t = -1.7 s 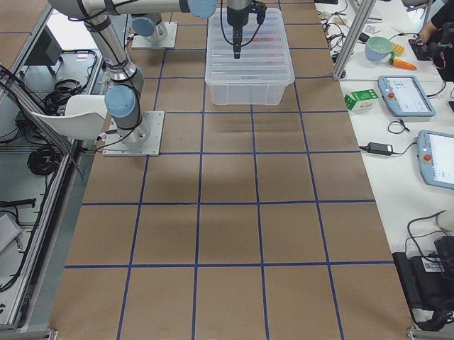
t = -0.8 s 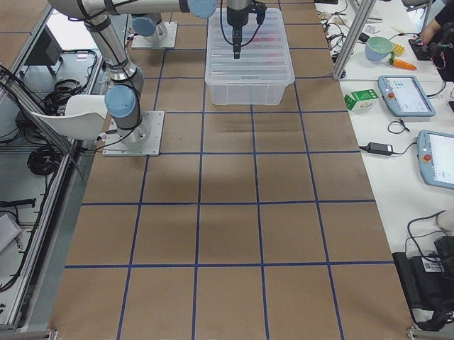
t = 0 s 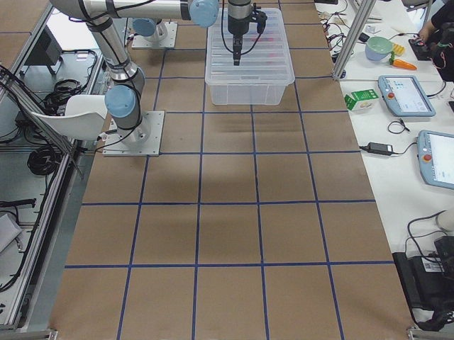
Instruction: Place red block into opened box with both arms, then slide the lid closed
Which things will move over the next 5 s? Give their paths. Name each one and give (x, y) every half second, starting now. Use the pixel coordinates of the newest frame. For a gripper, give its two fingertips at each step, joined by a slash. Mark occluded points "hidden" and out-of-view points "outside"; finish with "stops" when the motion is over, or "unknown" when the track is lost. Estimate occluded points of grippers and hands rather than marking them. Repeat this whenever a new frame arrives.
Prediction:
clear plastic box lid: (249, 46) (249, 46) (249, 46) (249, 49) (250, 53) (250, 57) (250, 63) (249, 69) (249, 75) (248, 78) (248, 79)
robot's left gripper: outside outside outside outside outside outside outside outside/(238, 2) (241, 0)/(240, 7) (243, 4)/(242, 11) (244, 9)/(244, 16)
robot's right gripper: (238, 51)/(237, 65) (243, 69)/(243, 83) (248, 75)/(248, 89) (249, 79)/(249, 93) (251, 86)/(251, 101) (253, 96)/(253, 111) (253, 105)/(253, 119) (252, 111)/(253, 126) (251, 117)/(252, 133) (250, 120)/(252, 136) (249, 121)/(251, 137)

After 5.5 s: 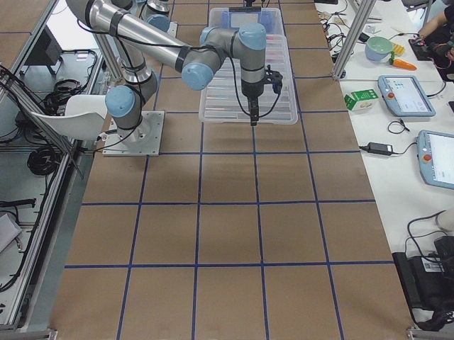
robot's left gripper: (246, 15)/(246, 22) (246, 17)/(246, 24) (247, 16)/(247, 19) (248, 2)/(248, 5) outside outside (243, 14)/(243, 17) (244, 30)/(243, 33) (243, 34)/(243, 37) (242, 39)/(242, 42) (241, 42)/(241, 45)
robot's right gripper: (252, 108)/(254, 124) (244, 87)/(246, 103) (247, 71)/(247, 87) (252, 52)/(251, 65) (254, 47)/(253, 61) (253, 46)/(251, 59) (253, 46)/(251, 60) (255, 51)/(254, 65) (256, 68)/(258, 83) (250, 88)/(254, 105) (242, 106)/(247, 125)

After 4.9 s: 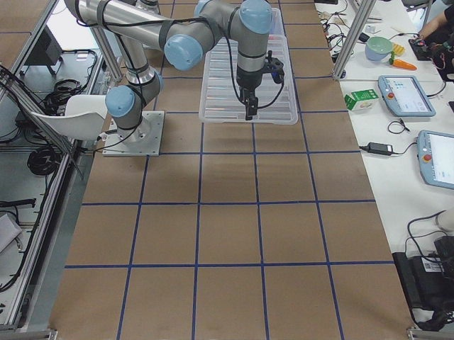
clear plastic box lid: (248, 79) (248, 79) (248, 79) (249, 75) (249, 66) (250, 58) (249, 49) stops
robot's left gripper: (241, 41)/(242, 45) (242, 39)/(242, 45) (246, 25)/(246, 34) (244, 1)/(243, 10) outside outside stops
robot's right gripper: (244, 100)/(249, 119) (242, 122)/(246, 140) (242, 130)/(244, 147) (243, 128)/(242, 146) (246, 119)/(245, 136) (247, 103)/(246, 118) (249, 88)/(247, 103) (249, 84)/(248, 99) (251, 74)/(251, 89) (241, 45)/(239, 60) (236, 37)/(235, 51)

